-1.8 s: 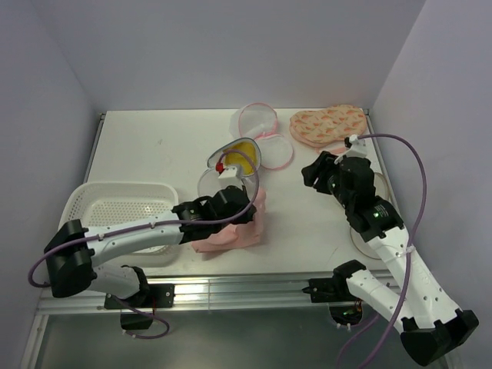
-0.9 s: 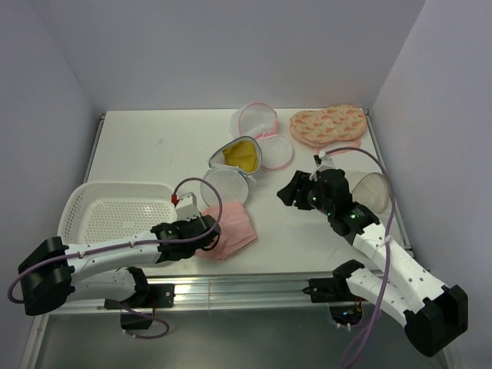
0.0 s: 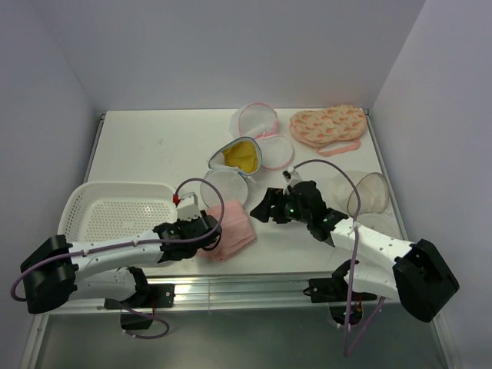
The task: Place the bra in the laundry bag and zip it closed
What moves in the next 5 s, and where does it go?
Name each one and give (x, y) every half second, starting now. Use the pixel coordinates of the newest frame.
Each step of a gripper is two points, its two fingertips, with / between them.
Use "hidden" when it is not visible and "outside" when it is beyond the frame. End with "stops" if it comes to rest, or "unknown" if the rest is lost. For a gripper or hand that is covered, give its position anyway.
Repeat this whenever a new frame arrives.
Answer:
pink bra: (227, 231) (230, 231) (234, 231) (234, 229) (249, 218) (270, 204) (277, 203) (278, 203) (280, 191) (280, 169) (273, 163)
grey-rimmed mesh laundry bag: (232, 171) (232, 171) (232, 171) (232, 171) (231, 174) (231, 175) (231, 175) (232, 174) (238, 168) (254, 185) (257, 201)
yellow garment: (241, 156) (241, 156) (241, 156) (241, 156) (241, 156) (241, 156) (241, 156) (241, 155) (243, 152) (263, 174) (275, 197)
robot's left gripper: (202, 234)/(212, 231) (209, 233)/(218, 231) (218, 232)/(226, 230) (220, 230)/(228, 228) (198, 218)/(210, 211) (202, 210)/(214, 203) (204, 209)/(213, 203) (209, 204)/(214, 201) (220, 192)/(220, 192) (233, 199)/(233, 199) (225, 201)/(225, 201)
robot's right gripper: (251, 213)/(266, 213) (242, 221)/(257, 221) (235, 229)/(249, 228) (243, 226)/(245, 226) (255, 218)/(257, 218) (279, 201)/(281, 201) (288, 201)/(289, 202) (288, 201)/(289, 201) (290, 193)/(291, 193) (294, 167)/(296, 167) (283, 159)/(285, 159)

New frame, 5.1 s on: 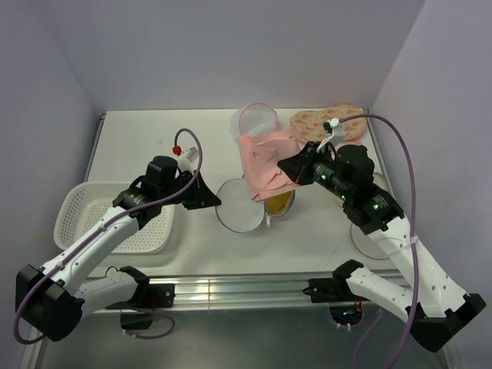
pink bra: (270, 165) (260, 192) (267, 188) (263, 191) (257, 193) (256, 193) (257, 194) (261, 194) (254, 195) (251, 201) (254, 198)
grey-rimmed mesh laundry bag: (255, 202) (246, 206) (245, 205) (245, 204) (243, 204) (242, 200) (242, 197) (243, 198) (239, 199) stops
robot's left gripper: (220, 201)/(220, 201) (213, 207)/(213, 207) (211, 205)/(211, 205) (213, 202)/(213, 202) (214, 202)/(214, 202) (214, 198)/(214, 198) (206, 186)/(206, 186) (205, 196)/(205, 196) stops
robot's right gripper: (279, 162)/(281, 162) (270, 189)/(272, 189) (280, 187)/(282, 187) (275, 190)/(277, 189) (263, 196)/(264, 196) (256, 194)/(258, 194) (271, 192)/(273, 192) (276, 185)/(278, 185) (258, 192)/(260, 191) (256, 200)/(259, 200) (250, 190)/(269, 188)

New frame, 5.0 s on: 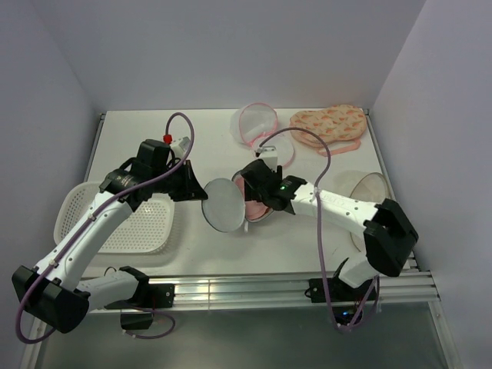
grey-rimmed mesh laundry bag: (239, 201) (239, 201) (243, 199) (243, 200) (245, 199) (249, 198) (251, 198) (251, 198) (247, 202) stops
robot's left gripper: (207, 196)/(207, 196) (207, 196)/(207, 196) (207, 196)/(207, 196) (207, 196)/(207, 196) (207, 196)/(207, 196) (201, 189)/(211, 188) (201, 182)/(211, 179) (212, 191)/(218, 190) (217, 193)/(221, 193) (214, 199)/(218, 200) (219, 198)/(222, 199)
robot's right gripper: (250, 191)/(269, 190) (241, 189)/(261, 186) (214, 214)/(234, 205) (199, 224)/(218, 214) (210, 214)/(215, 211) (221, 204)/(221, 204) (246, 199)/(246, 199) (245, 197)/(245, 197) (242, 199)/(242, 199) (243, 198)/(243, 198) (247, 196)/(247, 196)

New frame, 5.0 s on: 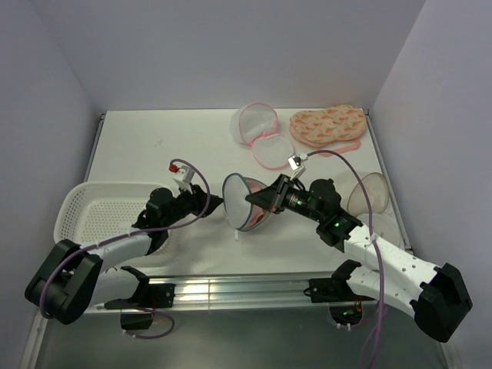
robot's left gripper: (219, 198)/(222, 199) (218, 199)/(221, 201) (221, 203)/(225, 205) (219, 197)/(224, 199) (223, 196)/(226, 197) (225, 198)/(225, 198) (220, 199)/(220, 199) (211, 196)/(217, 197) (214, 175)/(224, 175) (233, 165)/(241, 166) (232, 180)/(238, 181)
robot's right gripper: (247, 196)/(247, 196) (248, 196)/(248, 196) (249, 196)/(249, 196) (249, 196)/(249, 196) (249, 197)/(249, 197) (251, 198)/(251, 198) (262, 194)/(267, 196) (263, 201)/(276, 205) (264, 228)/(269, 230) (270, 216)/(273, 217) (269, 195)/(272, 196)

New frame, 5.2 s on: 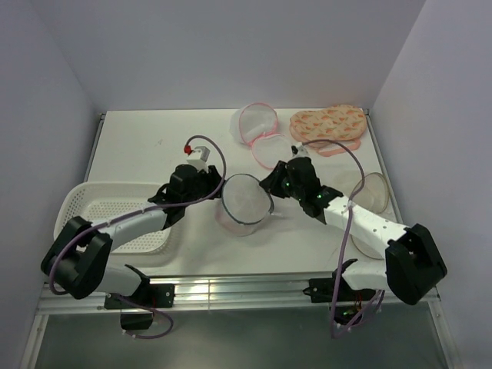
robot's left gripper: (222, 183)/(230, 184) (194, 175)/(202, 173) (192, 189)/(200, 188) (202, 199)/(209, 197) (219, 217)/(226, 217) (238, 232)/(248, 233) (245, 225)/(256, 226) (245, 222)/(252, 222) (246, 222)/(248, 222) (239, 223)/(239, 223) (231, 225)/(231, 225)
robot's right gripper: (260, 183)/(264, 184) (261, 169)/(273, 172) (268, 208)/(277, 215) (265, 203)/(271, 213) (263, 205)/(264, 207) (258, 206)/(258, 206) (256, 207)/(256, 207) stops

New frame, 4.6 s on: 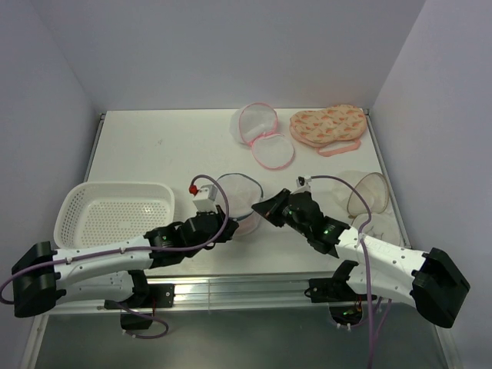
pink bra: (238, 211) (237, 212) (235, 211) (233, 209) (232, 207) (231, 206) (232, 208) (234, 208) (234, 205) stops
robot's left gripper: (237, 223)/(237, 223) (228, 225)/(228, 225) (207, 212)/(207, 212) (226, 223)/(226, 223) (243, 227)/(243, 227) (246, 225)/(246, 225) (243, 225)/(243, 225) (215, 221)/(215, 221) (226, 229)/(226, 229) (250, 218)/(250, 218) (252, 217)/(252, 217)
robot's right gripper: (254, 206)/(254, 206) (254, 207)/(254, 207) (252, 205)/(252, 205) (246, 187)/(250, 188) (250, 189)/(263, 193) (241, 210)/(252, 215) (247, 208)/(247, 208) (253, 197)/(253, 197) (241, 185)/(248, 187) (255, 191)/(266, 196) (247, 200)/(256, 204)

